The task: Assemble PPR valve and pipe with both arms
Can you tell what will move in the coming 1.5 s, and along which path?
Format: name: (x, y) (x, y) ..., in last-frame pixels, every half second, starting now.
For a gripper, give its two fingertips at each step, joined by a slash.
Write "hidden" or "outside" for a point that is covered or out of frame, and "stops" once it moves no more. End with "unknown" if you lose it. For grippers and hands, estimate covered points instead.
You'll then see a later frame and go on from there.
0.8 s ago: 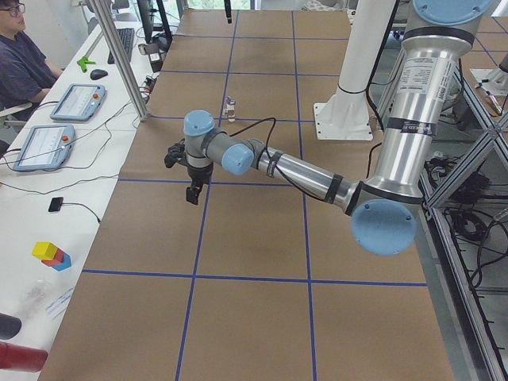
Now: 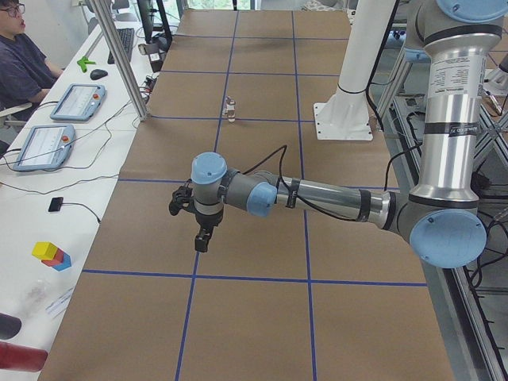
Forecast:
robot's left gripper: (204, 250)/(215, 227) (203, 267)/(212, 240) (207, 275)/(214, 246) (207, 276)/(214, 248)

